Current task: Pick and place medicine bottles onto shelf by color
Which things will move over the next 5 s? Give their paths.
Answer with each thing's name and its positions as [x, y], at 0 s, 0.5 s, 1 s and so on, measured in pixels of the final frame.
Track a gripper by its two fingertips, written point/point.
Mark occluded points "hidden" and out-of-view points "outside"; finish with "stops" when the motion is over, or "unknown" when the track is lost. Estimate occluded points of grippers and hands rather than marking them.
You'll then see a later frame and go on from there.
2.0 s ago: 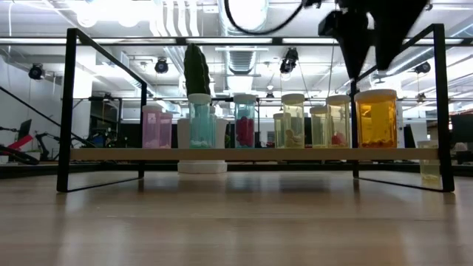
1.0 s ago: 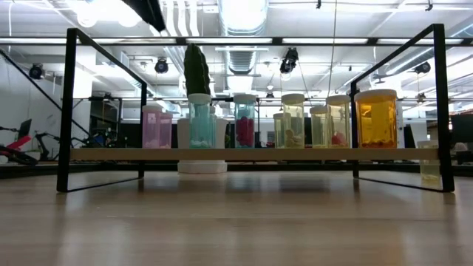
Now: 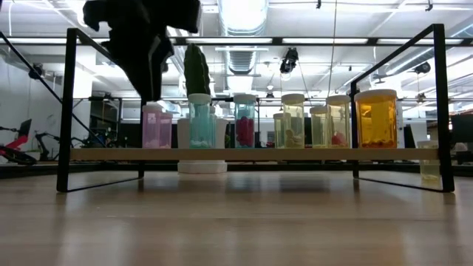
tall pink medicine bottle: [152, 127] [152, 127] [152, 127] [152, 126] [145, 120] [140, 123] [140, 123] [134, 122] [127, 120] stops
robot's left gripper: [158, 99]/[151, 97] [152, 111]/[145, 112] [155, 114]/[148, 115] [152, 115]/[148, 115] [146, 106]/[141, 105] [142, 110]/[137, 108] [141, 111]/[134, 108] [136, 97]/[124, 86] [146, 53]/[132, 37] [142, 81]/[125, 77] [140, 93]/[127, 89]

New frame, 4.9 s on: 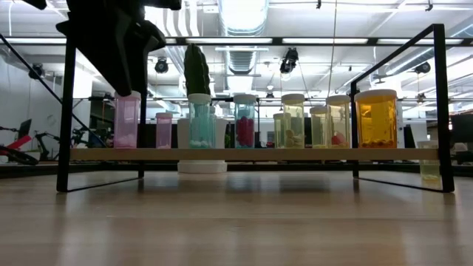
tall pink medicine bottle: [127, 120] [132, 121] stops
robot's left gripper: [142, 93]/[128, 89] [138, 93]/[128, 90] [150, 100]/[144, 98] [144, 101]/[138, 97] [146, 102]/[137, 98] [147, 80]/[139, 72] outside outside outside stops

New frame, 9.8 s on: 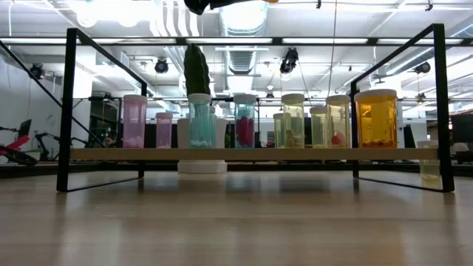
slim orange medicine bottle: [270, 0] hidden hidden hidden [290, 4] [309, 28] [321, 59] [333, 95] [338, 108] [343, 120] [340, 123]
robot's right gripper: outside outside outside outside outside [312, 14]/[305, 23] [327, 47]/[317, 54] [334, 81]/[322, 87] [344, 96]/[331, 102] [345, 102]/[331, 107] [345, 101]/[329, 108]

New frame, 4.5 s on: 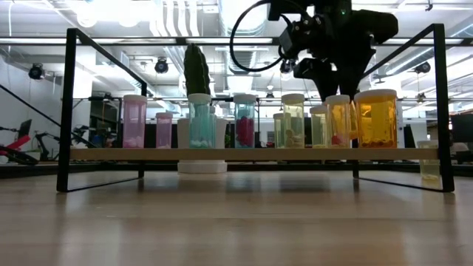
slim orange medicine bottle: [343, 120] [340, 123] [336, 125] [335, 126] [336, 126] [341, 126] [348, 126] stops
robot's right gripper: [345, 102]/[331, 107] [345, 101]/[329, 108] [345, 94]/[330, 102] [310, 97]/[307, 97] [312, 109]/[311, 109] [321, 109]/[321, 109] [328, 109]/[328, 109] [317, 73]/[317, 73] outside outside [445, 53]/[445, 53]

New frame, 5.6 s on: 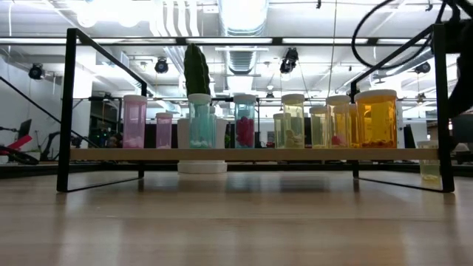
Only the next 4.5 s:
small yellow medicine bottle: [430, 163] [430, 163] [430, 163] [430, 163] [430, 163] [432, 150] [412, 78] [376, 50] [337, 38] [305, 49]
robot's right gripper: [454, 110]/[454, 110] [434, 108]/[436, 110] [428, 125]/[447, 132] [425, 137]/[446, 142] [424, 145]/[443, 148] [430, 143]/[440, 144] [415, 63]/[422, 65] [370, 8]/[376, 11] outside/[332, 3] [301, 34]/[300, 40]

